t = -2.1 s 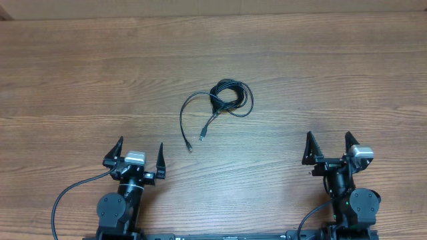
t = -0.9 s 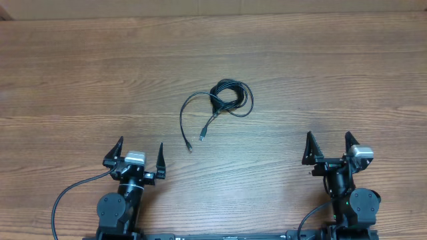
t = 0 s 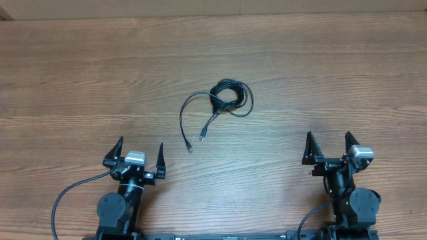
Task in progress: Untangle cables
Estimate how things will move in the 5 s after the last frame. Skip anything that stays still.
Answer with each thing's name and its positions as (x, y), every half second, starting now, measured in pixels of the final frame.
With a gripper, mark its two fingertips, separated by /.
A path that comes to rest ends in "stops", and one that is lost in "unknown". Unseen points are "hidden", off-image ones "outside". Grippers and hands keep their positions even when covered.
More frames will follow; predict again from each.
tangled black cable bundle: (223, 103) (223, 103) (223, 103) (223, 103) (223, 103) (223, 103) (223, 103) (223, 103) (220, 107) (216, 119) (218, 124)
robot's left gripper: (124, 138)/(160, 144) (124, 139)/(160, 144) (120, 141)/(157, 145) (124, 134)/(160, 139) (131, 136)/(166, 138) (130, 122)/(166, 122) (133, 128)/(167, 125) (133, 123)/(168, 122) (139, 122)/(173, 124) (146, 120)/(174, 122) (177, 116)/(194, 116)
robot's right gripper: (311, 134)/(345, 133) (310, 135)/(344, 135) (316, 132)/(349, 135) (316, 118)/(350, 124) (307, 96)/(340, 100) (292, 92)/(327, 95) (259, 72)/(287, 76) (240, 88)/(256, 95) (233, 100)/(241, 106) (236, 114)/(236, 114) (233, 113)/(233, 113)

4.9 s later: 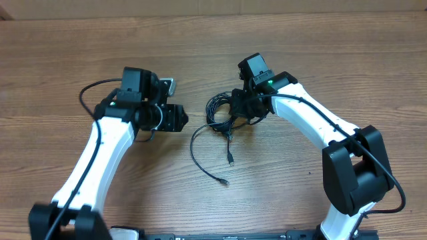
tangled black cable bundle: (219, 123) (216, 131) (215, 136) (214, 141) (214, 142) (214, 142) (224, 125) (246, 124) (238, 130) (226, 134) (226, 134)
robot's left gripper: (173, 118)/(189, 118) (196, 109)/(207, 111) (199, 119)/(212, 123) (197, 116)/(211, 120) (202, 125)/(212, 128) (207, 125)/(208, 125) (194, 110)/(194, 111) (145, 101)/(145, 101) (170, 109)/(178, 108) (196, 127)/(210, 127) (208, 123)/(221, 122)
robot's right gripper: (234, 112)/(234, 112) (228, 120)/(228, 120) (229, 130)/(229, 130) (228, 131)/(228, 131) (228, 131)/(228, 131) (229, 132)/(229, 132) (248, 130)/(248, 130) (285, 121)/(285, 121) (232, 137)/(232, 137) (241, 129)/(242, 129) (242, 130)/(242, 130)

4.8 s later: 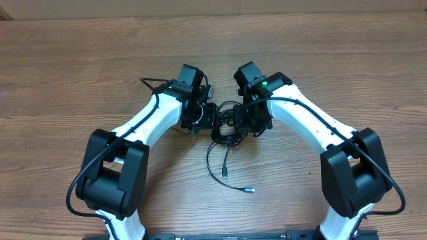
tangled black cable bundle: (226, 134) (226, 135) (218, 127) (220, 128) (222, 129) (224, 129) (228, 129) (228, 123) (226, 108) (208, 101) (209, 109)
robot's left gripper: (207, 125)/(220, 123) (215, 130)/(222, 129) (205, 116)/(205, 116) (174, 87)/(174, 87) (149, 101)/(165, 97) (190, 115)/(205, 114) (206, 118)/(219, 120) (213, 115)/(213, 115) (222, 85)/(222, 85) (219, 81)/(219, 81) (207, 90)/(207, 90)
robot's right gripper: (242, 130)/(242, 130) (242, 131)/(243, 131) (246, 131)/(246, 131) (252, 128)/(252, 128) (243, 130)/(248, 130) (256, 123)/(264, 124) (268, 108)/(278, 111) (265, 108)/(276, 110) (240, 100)/(251, 101) (225, 104)/(236, 104) (224, 111)/(240, 110)

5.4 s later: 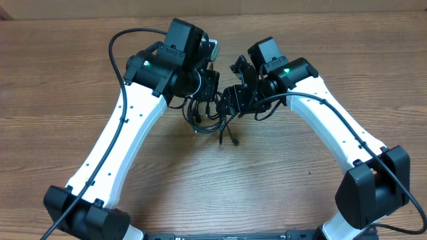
tangled black cable bundle: (209, 115) (216, 107) (220, 109) (228, 105) (236, 106) (145, 101) (165, 112) (220, 127) (221, 133) stops
robot's left gripper: (213, 88)/(213, 88) (216, 85)/(216, 85) (206, 101)/(206, 101) (186, 105)/(186, 105) (164, 104)/(164, 104) (126, 85)/(126, 85) (193, 69)/(193, 69) (162, 82)/(184, 86) (186, 86)/(206, 93) (203, 97)/(219, 102) (212, 113)/(223, 117)
robot's right gripper: (219, 110)/(236, 108) (224, 107)/(225, 107) (231, 110)/(232, 110) (238, 102)/(240, 101) (273, 103)/(275, 103) (304, 100)/(311, 102) (261, 97)/(275, 97) (258, 98)/(273, 98) (273, 102)/(290, 104) (290, 98)/(308, 104) (290, 100)/(308, 105)

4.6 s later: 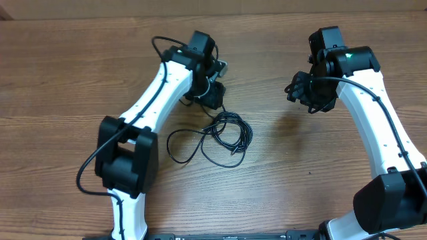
tangled black cable bundle: (221, 133) (221, 133) (221, 133) (221, 131) (228, 101) (242, 97) (239, 97) (250, 107) (257, 113) stops
robot's left gripper: (207, 100)/(221, 105) (211, 114)/(223, 118) (212, 116)/(220, 119) (213, 124)/(213, 124) (221, 85)/(222, 85) (231, 77)/(231, 77) (238, 77)/(238, 77) (200, 76)/(201, 76) (158, 66)/(158, 66) (183, 72)/(204, 75) (218, 93)/(235, 98)
robot's right gripper: (290, 98)/(308, 104) (290, 100)/(308, 106) (290, 100)/(308, 106) (289, 100)/(309, 107) (273, 93)/(292, 97) (258, 88)/(275, 92) (250, 90)/(251, 90) (291, 95)/(291, 95) (300, 92)/(300, 92) (306, 83)/(329, 93) (309, 84)/(336, 93)

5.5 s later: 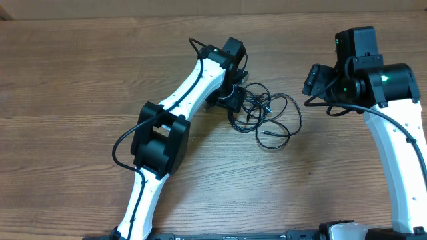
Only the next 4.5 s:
tangled black cable bundle: (257, 113) (255, 112) (240, 99) (238, 95) (254, 99) (248, 102) (242, 105) (234, 104) (226, 99) (225, 95)
robot's left gripper: (223, 105)/(238, 110) (231, 114)/(231, 114) (228, 83)/(228, 83) (235, 77)/(235, 77) (223, 78)/(223, 78) (157, 59)/(157, 59) (160, 60)/(164, 61) (177, 71)/(200, 75) (190, 77)/(199, 79) (186, 76)/(186, 76)
robot's right gripper: (307, 85)/(334, 94) (307, 85)/(334, 95) (280, 82)/(307, 88) (244, 88)/(268, 90) (258, 96)/(258, 96) (277, 95)/(277, 95) (242, 99)/(242, 99) (226, 86)/(226, 86) (224, 76)/(224, 76) (247, 88)/(247, 88)

